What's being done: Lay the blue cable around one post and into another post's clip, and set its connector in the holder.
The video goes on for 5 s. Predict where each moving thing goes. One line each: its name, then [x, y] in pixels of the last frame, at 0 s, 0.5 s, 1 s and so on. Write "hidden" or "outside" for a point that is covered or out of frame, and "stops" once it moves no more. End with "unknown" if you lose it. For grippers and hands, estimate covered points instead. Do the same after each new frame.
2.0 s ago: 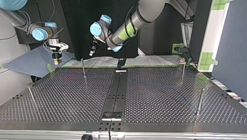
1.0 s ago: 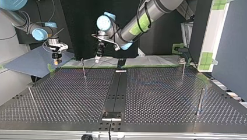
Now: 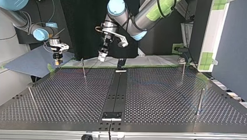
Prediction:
blue cable: [149, 83] [149, 83] [149, 83] [148, 83] [147, 83] [145, 83] [142, 82] [139, 82] [137, 79] [134, 75] [133, 74]
gray cable connector: [60, 62] [61, 62] [61, 62] [58, 63] [55, 64] [53, 66] [53, 70] [50, 71] [39, 71] [30, 72] [27, 72]
robot's left gripper: [101, 59] [112, 63] [123, 63] [128, 52] [132, 43] [138, 34] [143, 25] [144, 23] stops
robot's right gripper: [59, 62] [60, 63] [60, 63] [61, 63] [55, 64] [51, 66] [51, 71] [50, 73] [39, 71] [28, 74] [24, 73]

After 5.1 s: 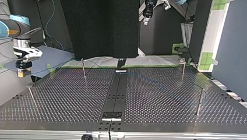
gray cable connector: [26, 72] [29, 75] [30, 77] [31, 79] [32, 79] [33, 80] stops
robot's right gripper: [24, 73] [28, 76] [29, 78] [28, 80] [30, 79] [31, 81] [31, 81] stops

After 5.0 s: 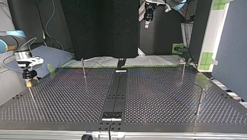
robot's right gripper: [32, 83] [32, 83] [31, 83] [31, 83] [31, 83] [30, 83] [29, 83] [25, 82] [22, 82] [21, 77] [14, 73]

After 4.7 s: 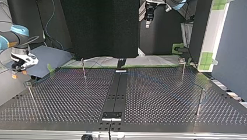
robot's left gripper: [147, 25] [147, 25] [146, 26] [146, 29] [143, 33] [141, 33] stops
robot's right gripper: [19, 74] [12, 73] [25, 71] [46, 62] [67, 57] [82, 48] [89, 39] [99, 36] [106, 32] stops

